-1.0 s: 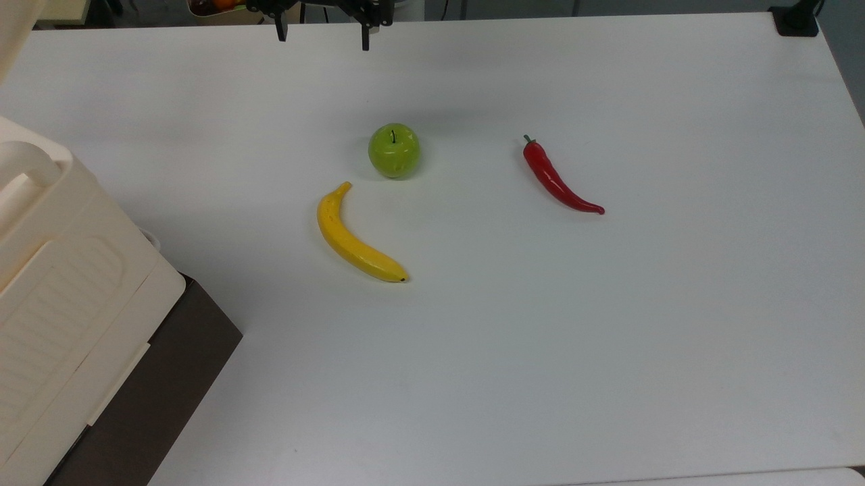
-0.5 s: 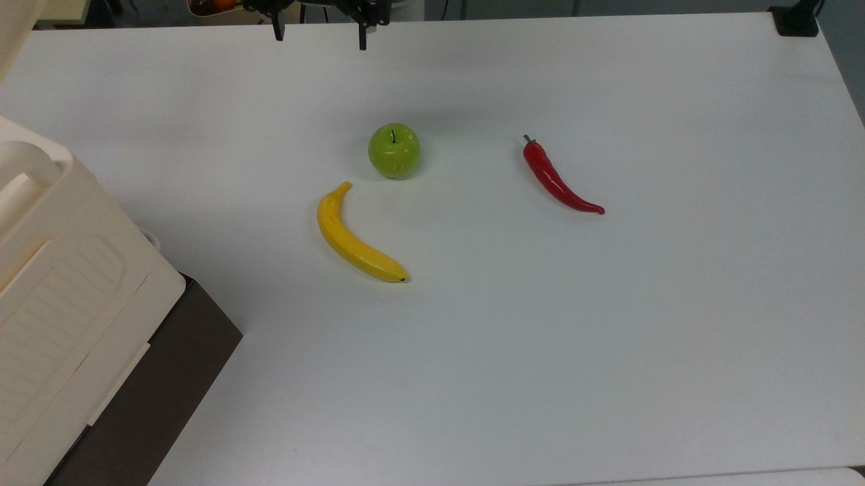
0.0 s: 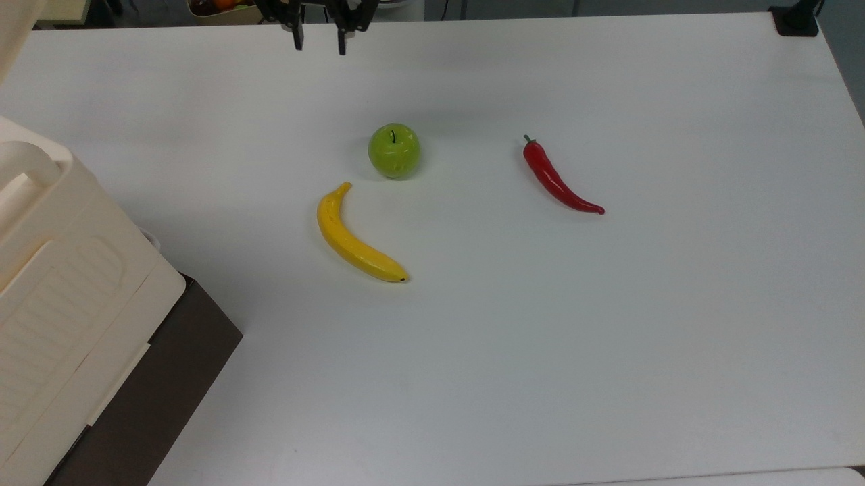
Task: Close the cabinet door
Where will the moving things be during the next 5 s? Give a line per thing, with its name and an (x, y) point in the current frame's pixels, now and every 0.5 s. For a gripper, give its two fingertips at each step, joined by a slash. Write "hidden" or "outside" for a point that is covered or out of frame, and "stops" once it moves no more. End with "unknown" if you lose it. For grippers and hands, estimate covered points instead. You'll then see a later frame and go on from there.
cream cabinet door: (11, 32) (11, 32) (11, 32) (11, 32) (11, 32) (11, 32) (23, 36) (64, 59) (72, 121) (57, 203) (57, 203)
gripper: (302, 56)/(343, 61) (315, 59)/(315, 59) (210, 18)/(211, 18) outside outside outside outside (24, 11)/(24, 11) (10, 78)/(10, 78) outside (7, 109)/(8, 110)

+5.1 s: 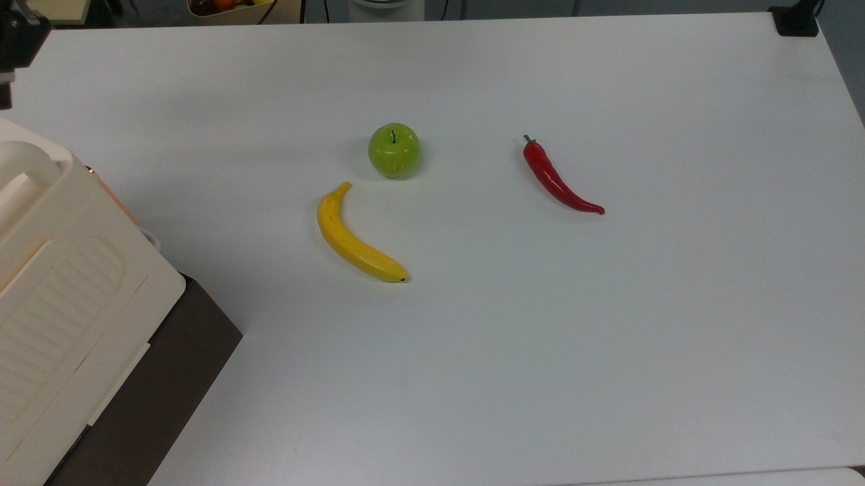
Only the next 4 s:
gripper: (1, 110)/(2, 111) outside outside outside outside outside (55, 146)/(59, 148) (230, 117)/(234, 118) (340, 73)/(344, 74)

